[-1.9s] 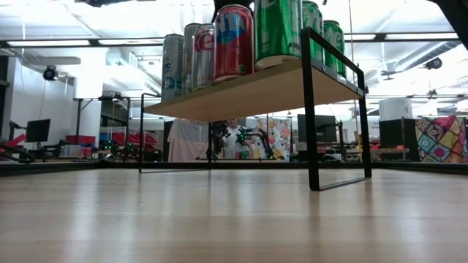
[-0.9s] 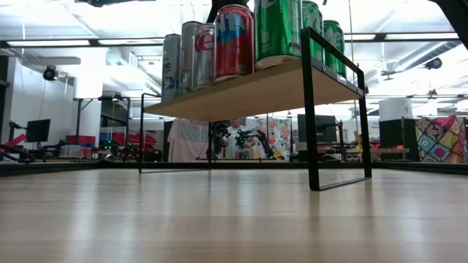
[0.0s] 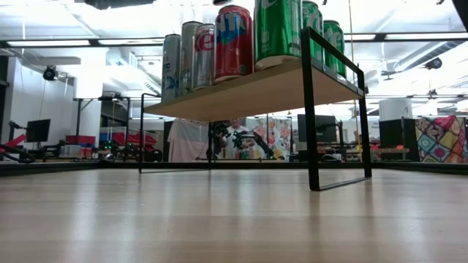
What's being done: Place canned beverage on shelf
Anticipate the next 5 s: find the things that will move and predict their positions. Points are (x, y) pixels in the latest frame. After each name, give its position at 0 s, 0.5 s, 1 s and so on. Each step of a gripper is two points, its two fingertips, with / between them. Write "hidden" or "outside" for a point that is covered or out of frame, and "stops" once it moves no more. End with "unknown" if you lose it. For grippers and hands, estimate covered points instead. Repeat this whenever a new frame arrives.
green Sprite can: (331, 52) (331, 52) (331, 52) (334, 86) (335, 129) (335, 158) stops
robot's left gripper: (151, 1)/outside outside outside (107, 8)/outside (101, 15)/(99, 9) (99, 6)/(99, 6) stops
robot's right gripper: (215, 3)/(215, 3) outside outside outside outside (344, 18)/(344, 18) (318, 47)/(318, 47) (329, 87)/(329, 87) (338, 111)/(340, 112) (335, 120)/(342, 123) (337, 137)/(342, 140)

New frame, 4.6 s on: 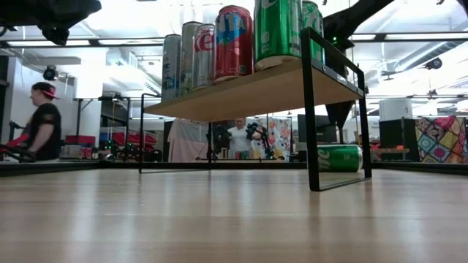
green Sprite can: (338, 159) (338, 159) (338, 159) (336, 159) (334, 133) (334, 79) (333, 0) (337, 15) (339, 34) (340, 40) (334, 49)
robot's left gripper: (99, 5)/(99, 5) (99, 5)/(99, 5) (99, 5)/(99, 5) (99, 6)/(99, 6) (99, 5)/(99, 5) (98, 0)/(98, 0) outside stops
robot's right gripper: (335, 123)/(342, 126) (336, 139)/(341, 142) (336, 146)/(340, 148) (339, 163)/(342, 163) (334, 160)/(341, 159) (312, 74)/(324, 76) outside/(315, 5) (320, 8)/(318, 23) (320, 28)/(318, 43) (321, 37)/(318, 53) (314, 50)/(312, 65)

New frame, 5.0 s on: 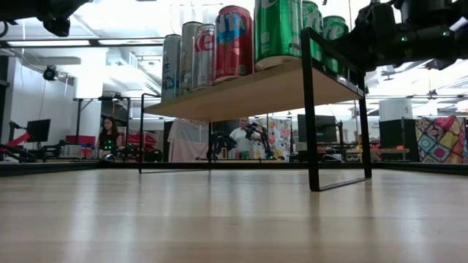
robot's right gripper: (314, 50)/(312, 65) (313, 54)/(310, 69) (310, 60)/(308, 74) (311, 60)/(308, 75) (312, 59)/(308, 76) (312, 60)/(309, 79) (306, 53)/(304, 71) (304, 40)/(302, 59) (302, 9)/(299, 31) outside/(301, 0) outside

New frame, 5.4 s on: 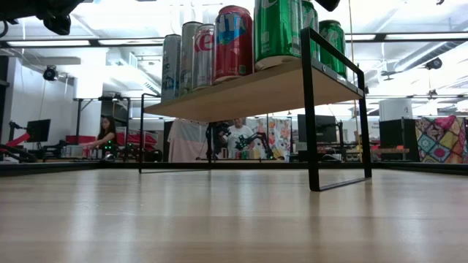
robot's right gripper: outside (302, 9)/(302, 9) (306, 12)/(306, 13) outside outside outside outside outside outside outside outside

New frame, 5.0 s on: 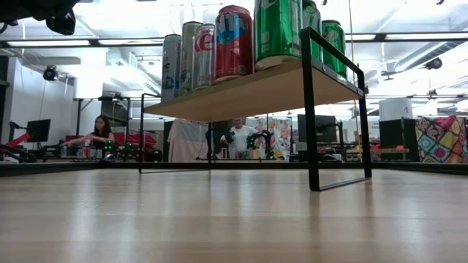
robot's left gripper: outside outside outside outside outside outside outside outside outside outside (83, 12)/(83, 12)

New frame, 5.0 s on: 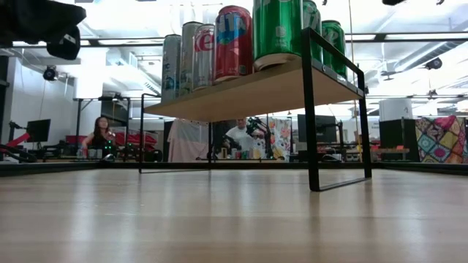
robot's left gripper: (83, 12)/(83, 12) (88, 24)/(88, 24) (97, 33)/(97, 33) (101, 44)/(101, 44) stops
robot's right gripper: outside outside outside (379, 18)/(379, 19) (367, 45)/(367, 45) (366, 49)/(366, 49) stops

